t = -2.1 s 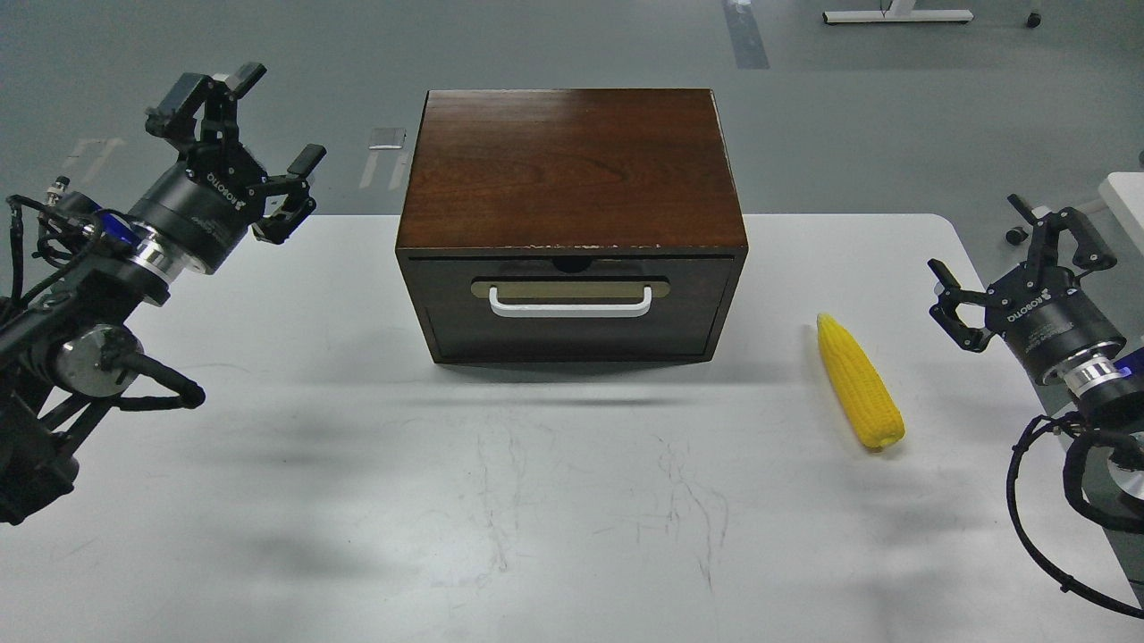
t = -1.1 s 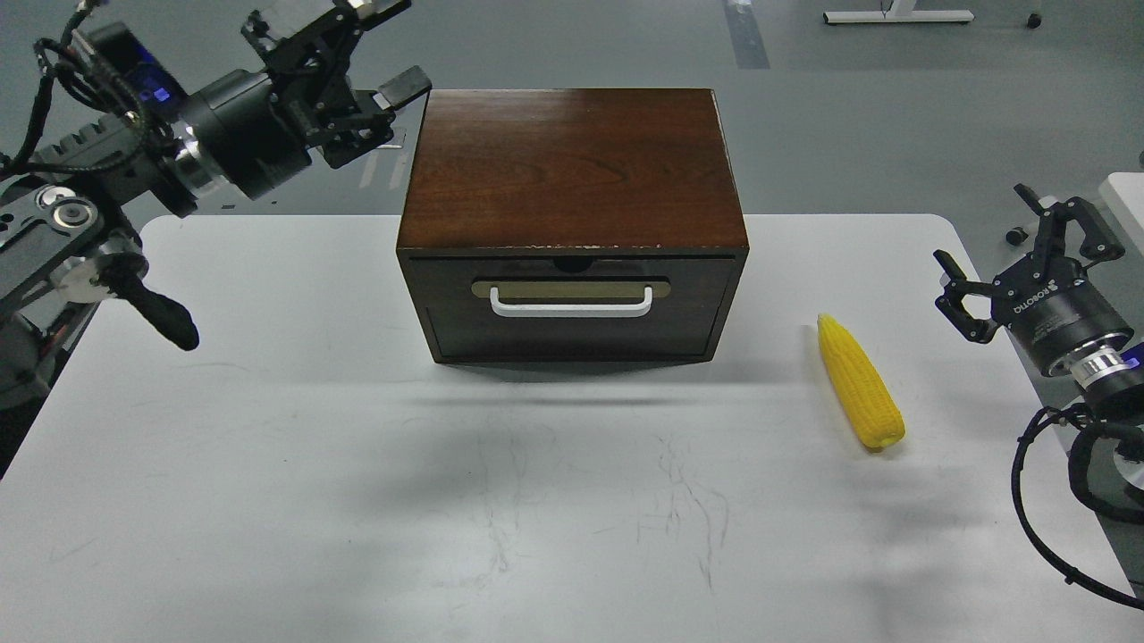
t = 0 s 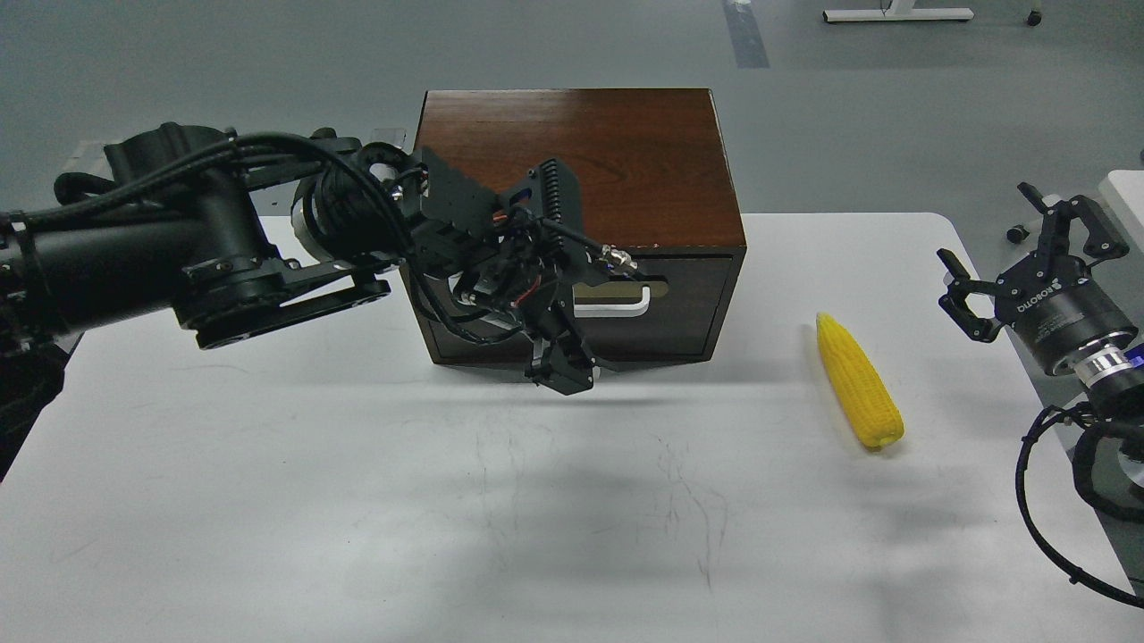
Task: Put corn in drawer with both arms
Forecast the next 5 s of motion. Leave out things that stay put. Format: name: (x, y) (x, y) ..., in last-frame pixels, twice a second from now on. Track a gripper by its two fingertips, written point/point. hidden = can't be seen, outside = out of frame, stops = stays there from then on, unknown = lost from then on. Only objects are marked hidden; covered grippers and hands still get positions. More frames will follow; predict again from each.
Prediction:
wooden drawer with white handle: (572, 282) (572, 282) (572, 282) (572, 282) (572, 282) (572, 298) (575, 311) stops
robot's left gripper: (604, 369)/(596, 287) (588, 383)/(581, 304) (585, 383)/(577, 306) (583, 389)/(576, 313) (588, 416)/(586, 338) (610, 444)/(617, 362) (613, 475)/(626, 389) (615, 480)/(630, 392) (611, 466)/(626, 378) (773, 368)/(747, 260) outside

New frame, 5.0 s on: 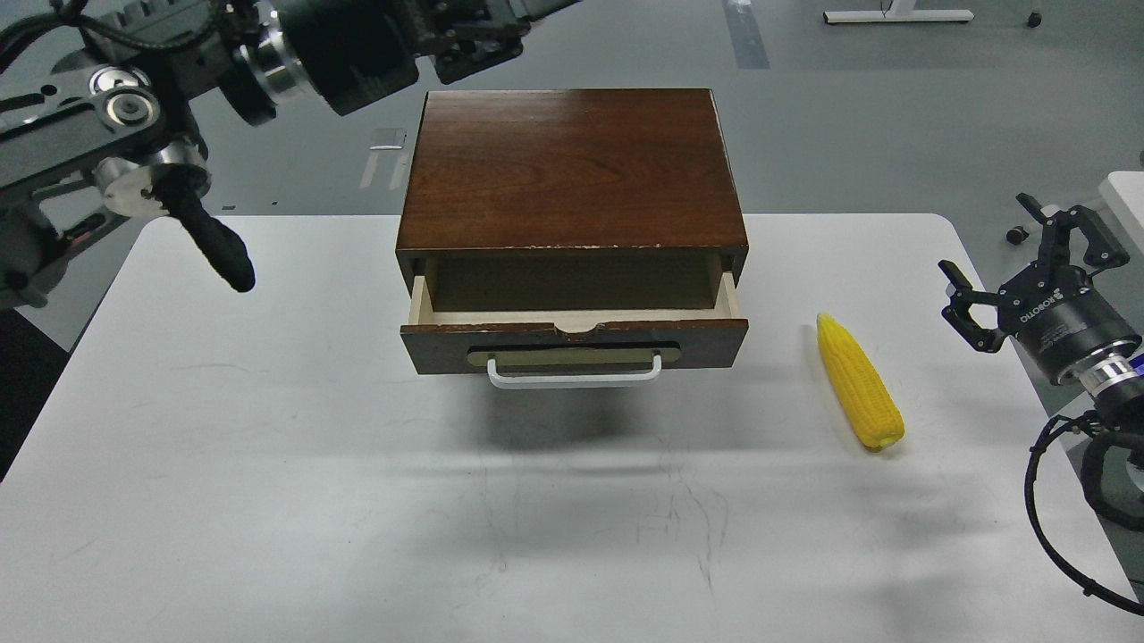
yellow corn cob: (860, 382) (860, 382) (860, 382) (860, 382) (858, 382) (780, 290) (628, 156) (555, 191) (571, 257) (592, 277) (602, 282)
robot's left gripper: outside outside/(325, 72) (267, 60)/(319, 136) (270, 60)/(322, 135) (270, 59)/(323, 135) (272, 59)/(325, 135) (265, 51)/(320, 127) (259, 46)/(315, 123) (240, 34)/(299, 113) (232, 30)/(292, 110) (232, 30)/(292, 110)
robot's right gripper: (1022, 202)/(949, 262) (988, 188)/(964, 257) (903, 345)/(952, 353) (855, 372)/(906, 365) (861, 399)/(862, 399) (898, 248)/(898, 248) (686, 126)/(686, 126) (597, 204)/(597, 204) (610, 260)/(610, 260) (634, 281)/(634, 281) (641, 303)/(640, 278)

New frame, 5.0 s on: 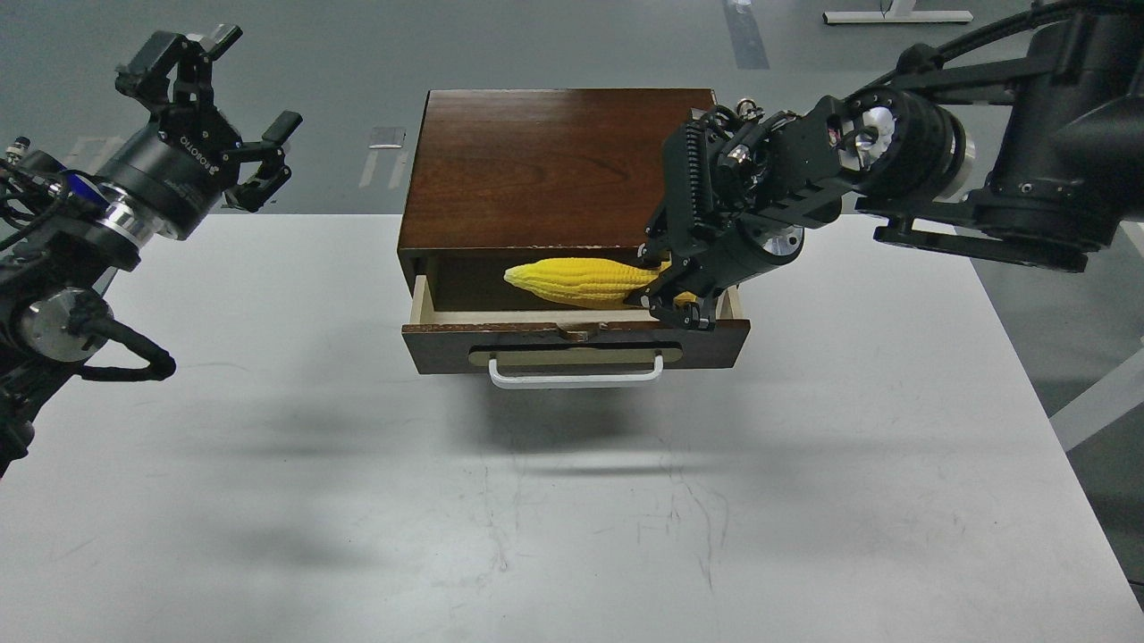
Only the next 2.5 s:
yellow corn cob: (602, 282) (604, 282) (617, 305) stops
robot's right gripper: (641, 302)/(640, 278) (644, 314)/(642, 266) (647, 321)/(643, 257) (636, 303)/(636, 232) (591, 130)/(644, 93) outside/(786, 46)

